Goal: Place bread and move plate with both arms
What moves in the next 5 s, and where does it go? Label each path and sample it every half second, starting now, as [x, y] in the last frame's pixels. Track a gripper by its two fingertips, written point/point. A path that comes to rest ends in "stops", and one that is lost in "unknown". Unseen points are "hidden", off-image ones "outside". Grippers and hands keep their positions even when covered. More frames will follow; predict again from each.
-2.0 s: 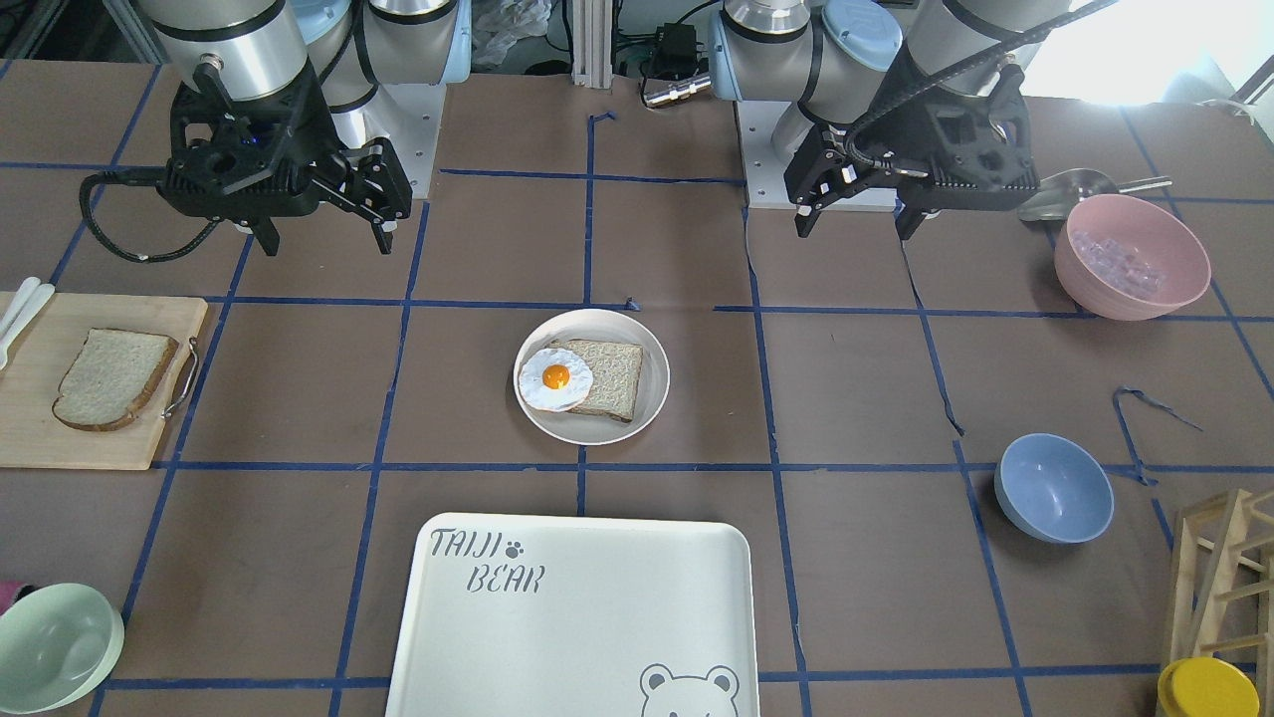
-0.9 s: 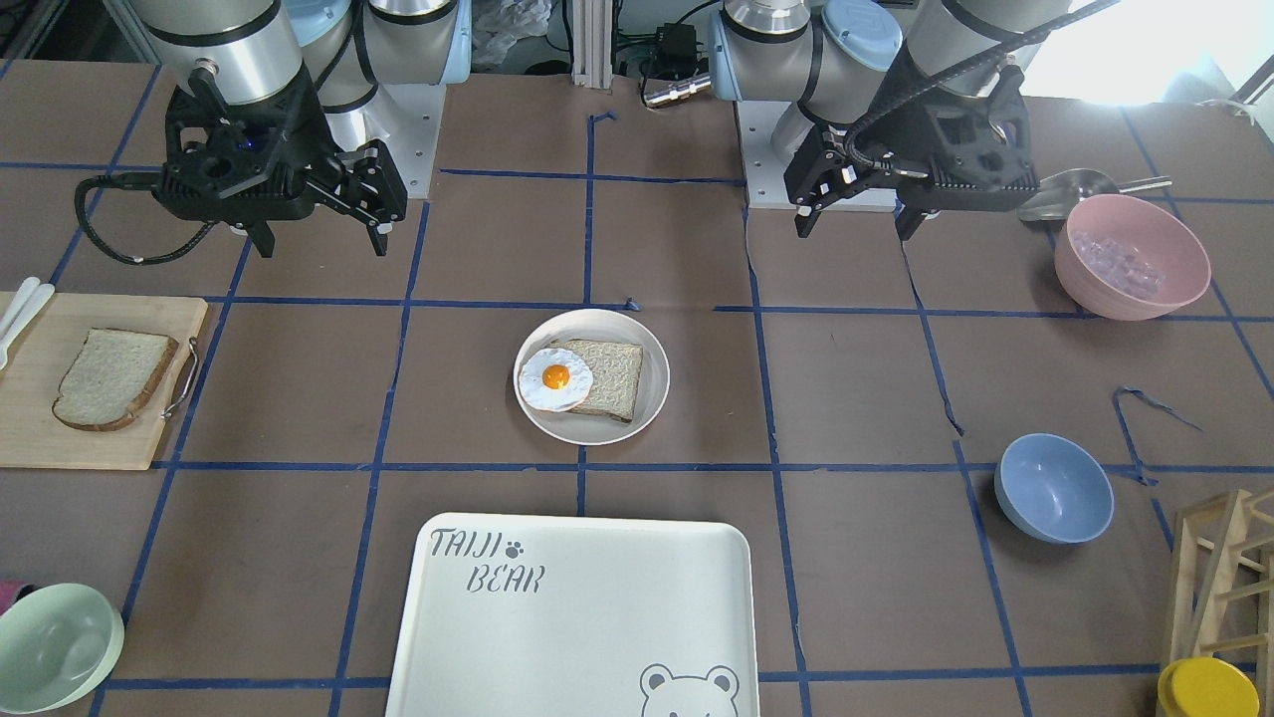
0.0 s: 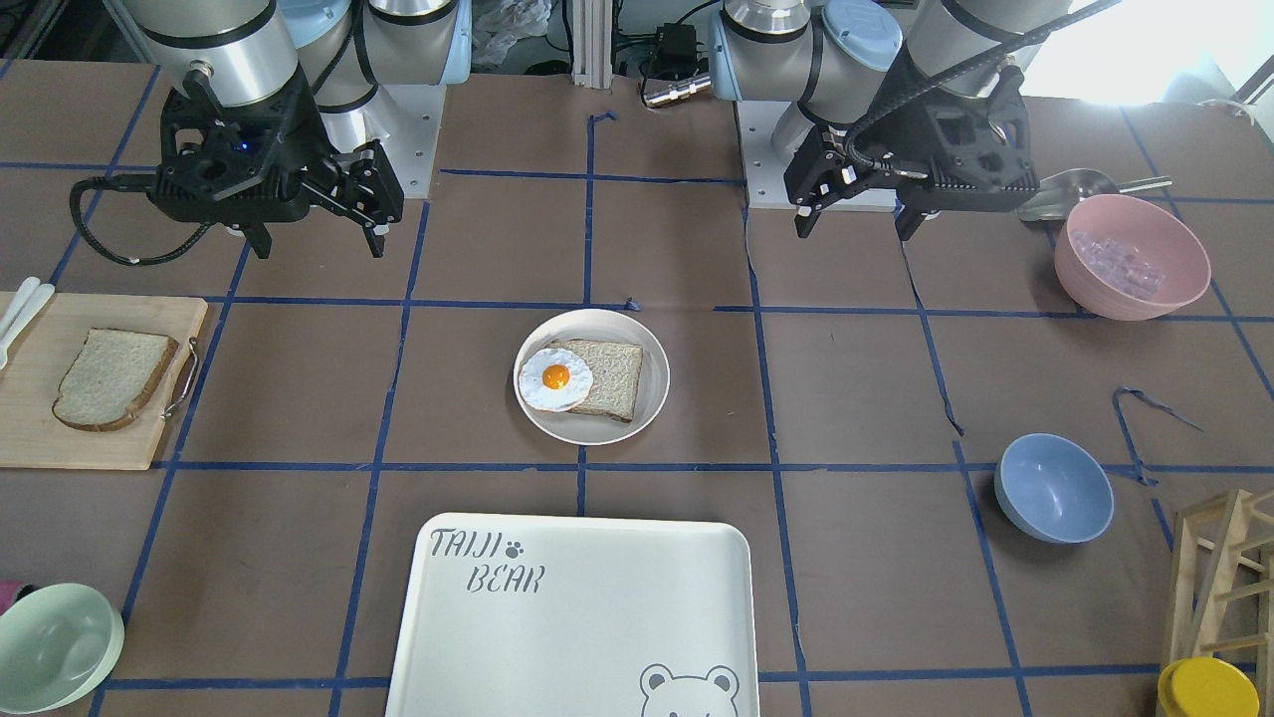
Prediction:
robot's right gripper: [376, 249]/[273, 250] [374, 250]/[270, 251] [364, 255]/[260, 255] [236, 284]/[138, 277] [110, 307]/[41, 300] [69, 359]/[8, 355] [93, 378]/[34, 377] [108, 386]/[54, 386] [116, 386]/[82, 386] [100, 380]/[90, 380] [82, 367]/[75, 366]

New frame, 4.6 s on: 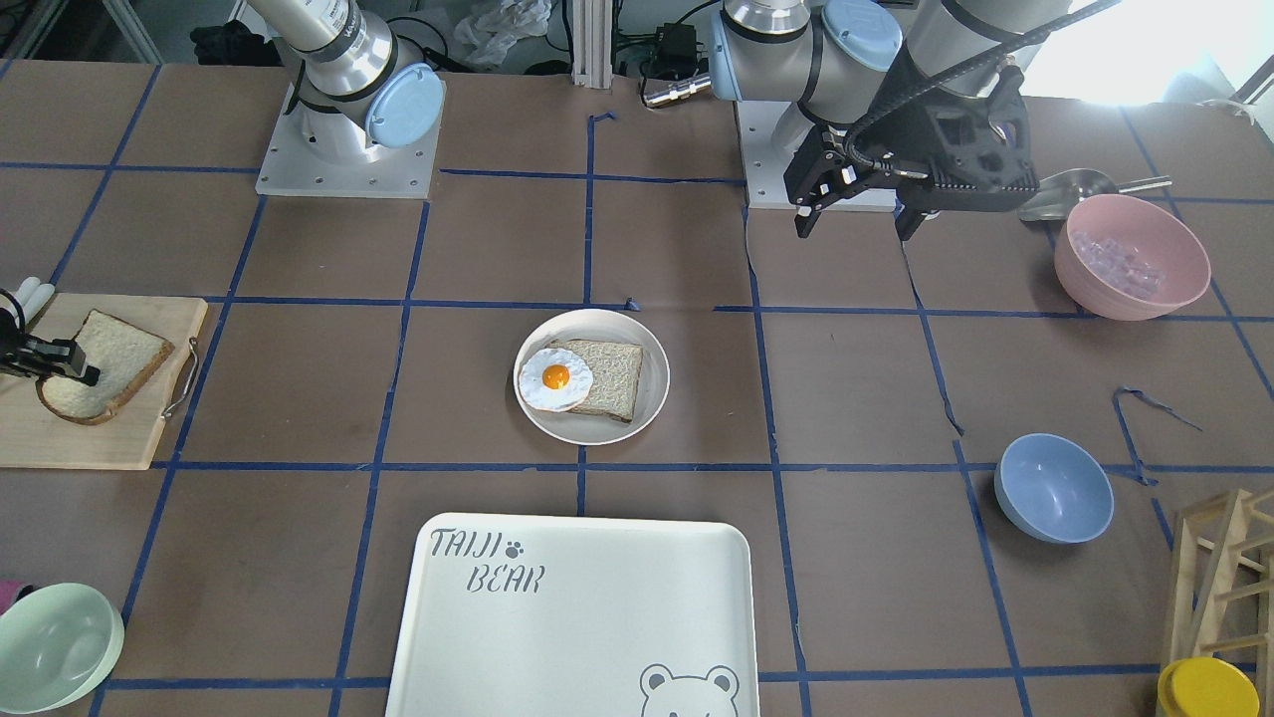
bread slice with dark crust: [105, 366] [139, 360] [172, 354] [221, 350] [386, 361] [552, 372] [590, 367] [601, 358] [613, 349] [610, 353] [606, 358]
robot's right gripper: [96, 378]/[89, 378] [79, 360]/[72, 360] [104, 350]/[97, 350] [231, 357]/[223, 357] [478, 341]/[471, 342] [581, 362]/[574, 363] [604, 358]/[598, 360] [606, 356]/[600, 358] [614, 347]/[608, 348] stops

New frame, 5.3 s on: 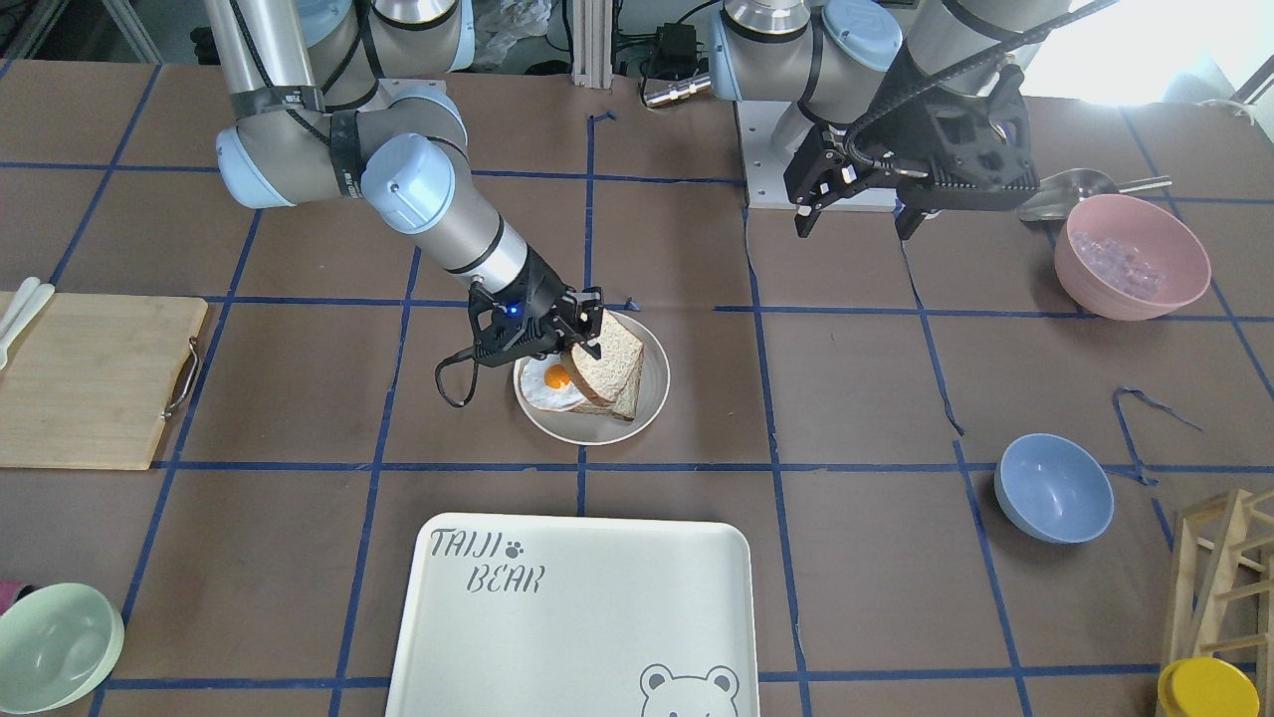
robot's left gripper: [895, 231]/[803, 229] [895, 231]/[803, 230] [895, 231]/[803, 230] [891, 236]/[799, 234] [891, 239]/[800, 237] [891, 243]/[800, 242] [842, 266]/[761, 279] [743, 309]/[675, 325] [711, 335]/[651, 347] [699, 349]/[650, 359] [667, 355]/[660, 356]
robot's right gripper: [598, 352]/[591, 354] [602, 355]/[567, 366] [608, 360]/[543, 379] [587, 377]/[510, 394] [485, 335]/[388, 350] [363, 229]/[251, 244] [372, 231]/[263, 242] [395, 273]/[286, 280] [377, 279]/[267, 284] stops

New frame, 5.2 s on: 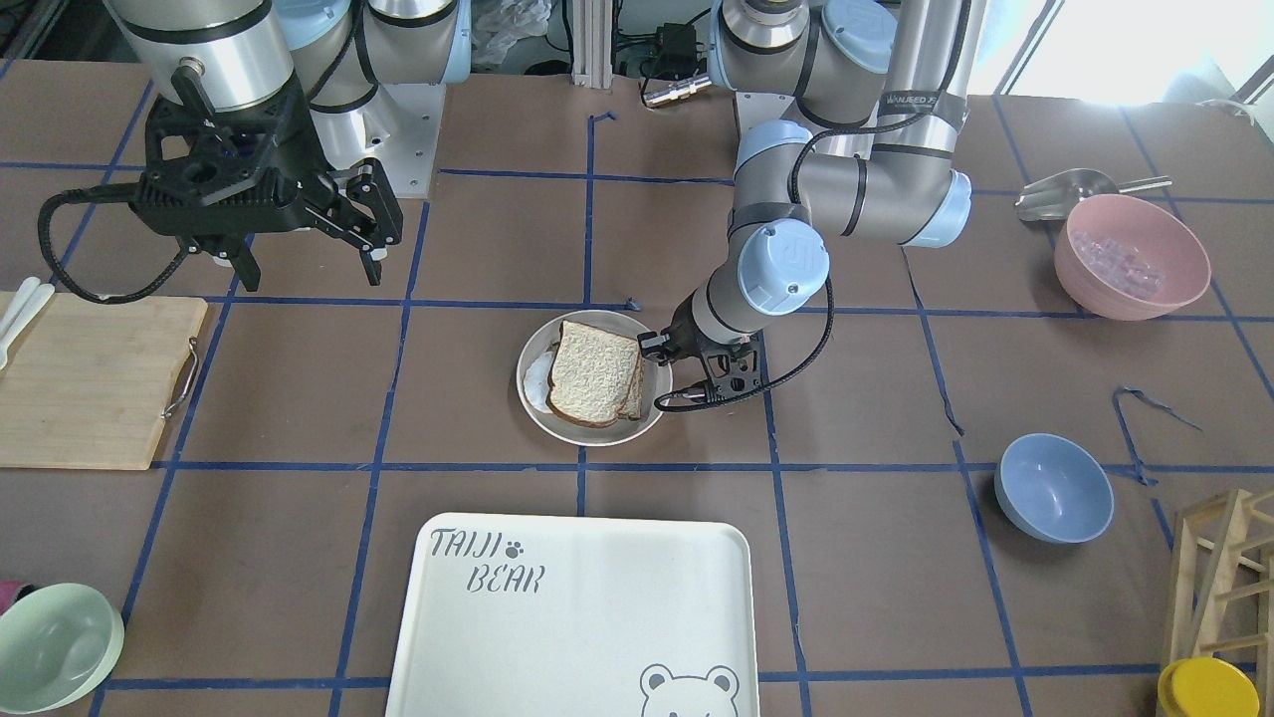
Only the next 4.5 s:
bread slice with dark crust: [593, 374] [586, 384] [591, 427] [583, 533] [578, 599] [578, 619] stops
round white plate: [593, 378] [589, 388] [597, 435] [589, 541] [583, 605] [581, 622] stops
square bread slice: [603, 380] [600, 390] [609, 435] [602, 540] [597, 603] [595, 620] stops
fried egg: [559, 382] [553, 395] [553, 443] [544, 551] [539, 616] [539, 635] stops
robot's left gripper: [663, 356]/[661, 356] [662, 353]/[660, 354] [677, 402]/[674, 403] [677, 501]/[674, 502] [663, 568]/[660, 568] [664, 573]/[658, 575] [705, 515]/[649, 532] [778, 325]/[699, 341] [851, 194]/[765, 204] [909, 253]/[814, 255]

